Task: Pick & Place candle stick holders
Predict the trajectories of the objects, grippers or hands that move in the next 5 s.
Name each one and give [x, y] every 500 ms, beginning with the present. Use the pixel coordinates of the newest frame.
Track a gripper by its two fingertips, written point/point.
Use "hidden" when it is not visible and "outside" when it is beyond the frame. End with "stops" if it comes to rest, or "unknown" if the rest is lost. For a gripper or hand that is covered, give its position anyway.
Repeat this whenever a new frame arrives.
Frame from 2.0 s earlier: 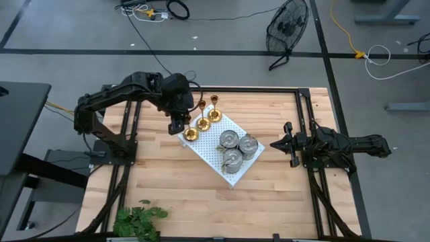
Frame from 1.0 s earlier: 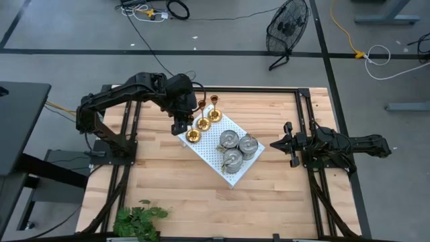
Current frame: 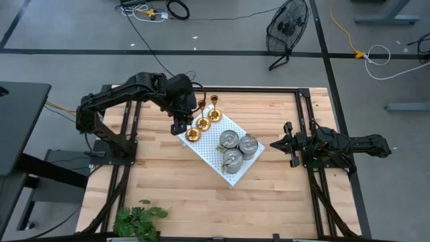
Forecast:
robot's left gripper: [191, 116]/[192, 123] [191, 116]/[192, 123] [192, 116]/[192, 123] [192, 116]/[192, 123] [192, 116]/[192, 125] [191, 115]/[193, 126] [190, 116]/[191, 127] [187, 114]/[188, 128] [176, 111]/[177, 126] [169, 110]/[170, 120] [168, 113]/[168, 117]

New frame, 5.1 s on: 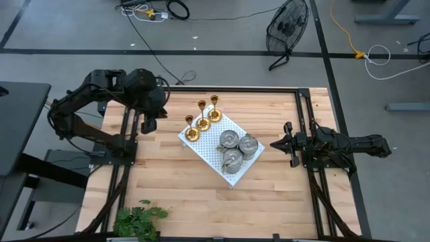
robot's left gripper: [168, 113]/[168, 116] [168, 115]/[168, 116] [169, 117]/[169, 117] [173, 126]/[173, 126] [172, 135]/[172, 135] [167, 137]/[167, 137] [170, 145]/[170, 145] [172, 151]/[172, 151] [172, 146]/[172, 146] [168, 144]/[168, 144] [166, 141]/[166, 141]

